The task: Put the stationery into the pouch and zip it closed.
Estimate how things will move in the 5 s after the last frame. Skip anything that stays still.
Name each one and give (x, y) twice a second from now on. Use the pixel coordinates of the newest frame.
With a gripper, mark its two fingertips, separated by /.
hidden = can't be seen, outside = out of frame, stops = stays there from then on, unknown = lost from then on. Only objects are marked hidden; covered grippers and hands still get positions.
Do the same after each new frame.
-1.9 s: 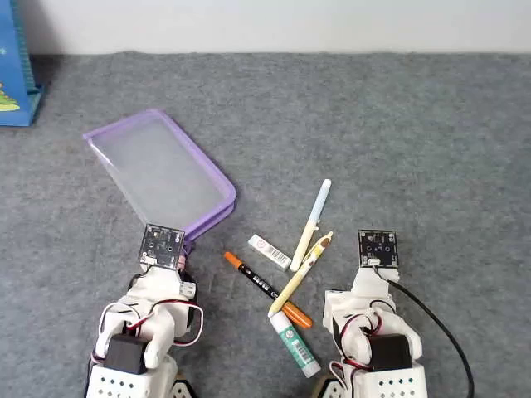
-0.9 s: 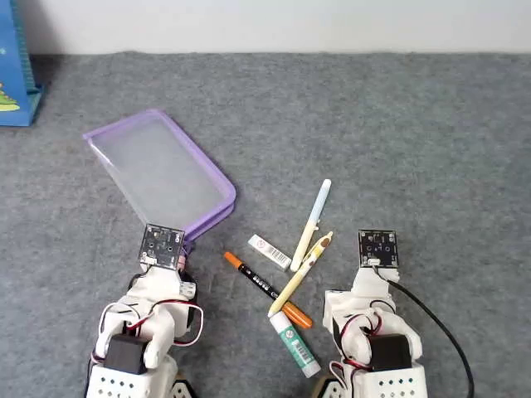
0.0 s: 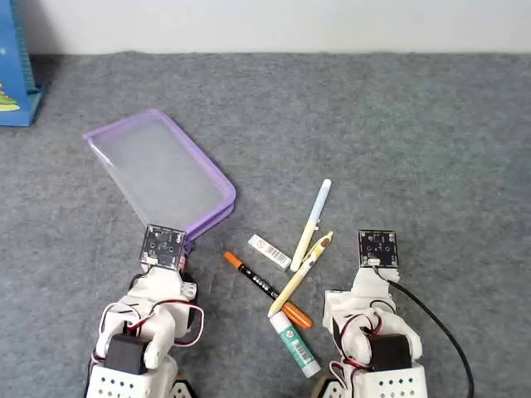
left gripper: (169, 272)/(176, 273) (144, 278)/(150, 278) (118, 284)/(125, 283) (93, 290)/(100, 289) (93, 290)/(100, 289) (93, 290)/(100, 289) (93, 290)/(100, 289) (93, 290)/(100, 289) (106, 265)/(136, 259) (118, 247)/(177, 247) (120, 245)/(180, 245)
right gripper: (358, 280)/(365, 280) (339, 274)/(347, 273) (321, 268)/(329, 265) (303, 262)/(310, 258) (245, 263)/(260, 253) (187, 264)/(209, 247) (173, 271)/(192, 255) (174, 269)/(183, 263) (176, 249)/(185, 243) (182, 245)/(191, 238) (183, 246)/(192, 239)

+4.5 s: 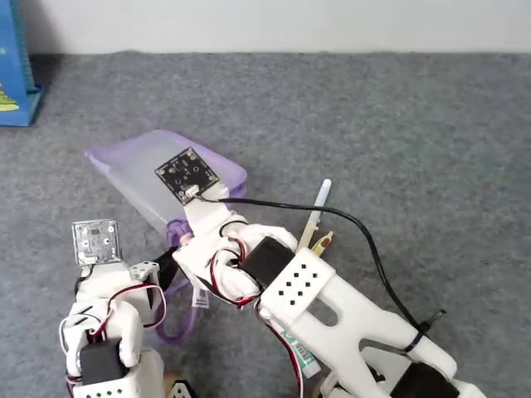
purple mesh zipper pouch: (165, 180) (165, 180) (164, 181) (162, 185) (160, 189) stops
left gripper: (118, 247)/(177, 247) (120, 245)/(180, 245) (124, 239)/(177, 236) (127, 237)/(154, 235) (125, 238)/(132, 237) (120, 240)/(127, 239) stops
right gripper: (182, 245)/(191, 238) (183, 246)/(192, 239) (183, 246)/(192, 239) (195, 238)/(204, 231) (231, 223)/(241, 217) (243, 230)/(258, 220) (204, 260)/(223, 245) (179, 269)/(199, 254) (178, 266)/(196, 253) (178, 262)/(192, 251) (173, 261)/(185, 252)

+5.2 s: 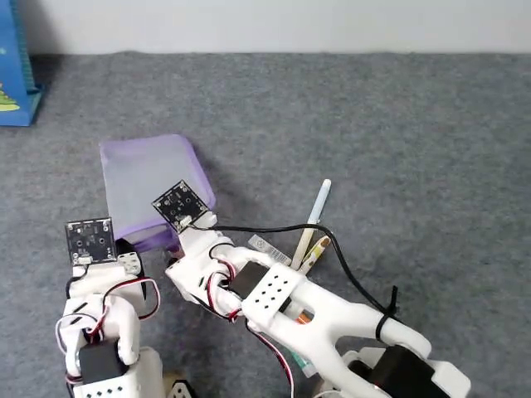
purple mesh zipper pouch: (156, 192) (153, 193) (150, 195) (147, 194) (147, 194) (147, 193) (166, 195) (179, 204) (170, 216) (164, 224) (166, 222)
left gripper: (116, 240)/(123, 239) (114, 245)/(121, 243) (114, 245)/(120, 243) (110, 241)/(117, 240) (111, 242)/(118, 240) (114, 244)/(121, 241) (123, 244)/(132, 239) (134, 247)/(145, 242) (126, 253)/(135, 251) (119, 258)/(127, 256) (121, 247)/(129, 245)
right gripper: (172, 261)/(183, 253) (168, 256)/(177, 250) (216, 239)/(226, 233) (175, 262)/(191, 250) (174, 254)/(183, 247) (215, 228)/(224, 221) (241, 220)/(255, 211) (243, 234)/(265, 221) (265, 239)/(291, 225) (301, 224)/(334, 215) (307, 196)/(335, 192)

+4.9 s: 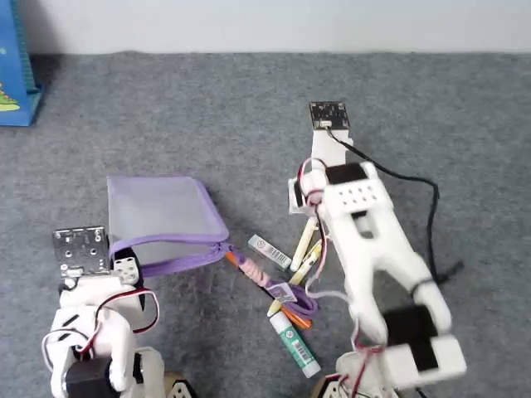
purple mesh zipper pouch: (164, 224) (171, 215) (173, 213) (175, 222) (178, 221) (180, 213) (182, 205) (184, 197) (189, 197) (187, 196) (185, 196)
blue and cream pen: (311, 225) (310, 225) (313, 228) (317, 227) (305, 231) (269, 207) (232, 182) (196, 158) (189, 200) (168, 201) (165, 201)
yellow patterned pen: (301, 274) (301, 274) (309, 281) (319, 293) stops
left gripper: (120, 250)/(129, 247) (124, 237)/(133, 235) (125, 235)/(134, 233) (119, 231)/(128, 231) (122, 225)/(130, 223) (127, 216)/(135, 214) (131, 206)/(140, 205) (136, 197)/(144, 197) stops
right gripper: (306, 197)/(335, 192) (310, 192)/(333, 190) (315, 190)/(327, 191) (309, 172)/(322, 171) (295, 170)/(309, 167) (261, 148)/(276, 144) (227, 126)/(242, 121) (193, 104)/(208, 98) (199, 168)/(223, 150) (266, 182)/(301, 169) (314, 226)/(350, 221)

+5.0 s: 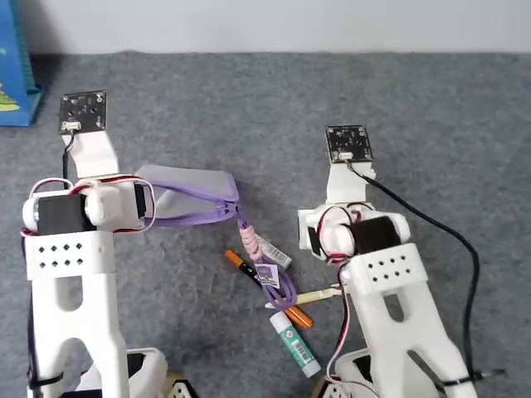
purple mesh zipper pouch: (185, 196) (168, 198) (156, 199) (169, 193) (186, 197) stops
blue and cream pen: (165, 201) (149, 204) (138, 205) (152, 201) (168, 201) stops
eraser in white barcode sleeve: (270, 251) hidden hidden hidden (301, 194) (328, 167) (348, 222) hidden hidden hidden (376, 254)
left gripper: (134, 197)/(142, 197) (117, 201)/(125, 199) (108, 204)/(116, 202) (128, 207)/(136, 205) (139, 201)/(148, 201) stops
right gripper: (314, 226)/(350, 221) (282, 242)/(309, 233) (258, 254)/(278, 243) (272, 245)/(287, 238) (289, 206)/(309, 197) (314, 174)/(337, 163) (334, 230)/(354, 225) (348, 264)/(365, 260) (355, 262)/(372, 260) (353, 250)/(370, 249) (367, 247)/(383, 248)

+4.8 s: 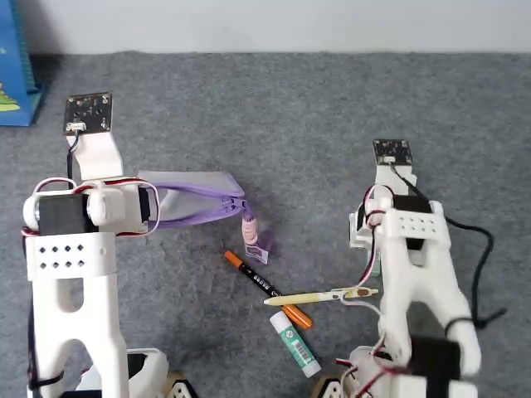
eraser in white barcode sleeve: (375, 255) (377, 253) hidden hidden (240, 186) (210, 175) (190, 167) (194, 168) (199, 178) hidden hidden
left gripper: (139, 202)/(148, 201) (139, 202)/(148, 201) (139, 202)/(148, 201) (139, 202)/(148, 201) (139, 202)/(147, 201) (137, 202)/(146, 201) (136, 201)/(145, 200) (134, 195)/(143, 194) (138, 195)/(146, 194) (135, 195)/(143, 194) (122, 197)/(130, 196)
right gripper: (365, 248)/(382, 249) (370, 245)/(386, 247) (345, 233)/(362, 231) (298, 213)/(317, 206) (225, 183)/(246, 173) (196, 172)/(217, 160) (176, 164)/(198, 151) (180, 165)/(203, 151) (186, 178)/(216, 153) (207, 193)/(248, 168) (264, 252)/(300, 233)

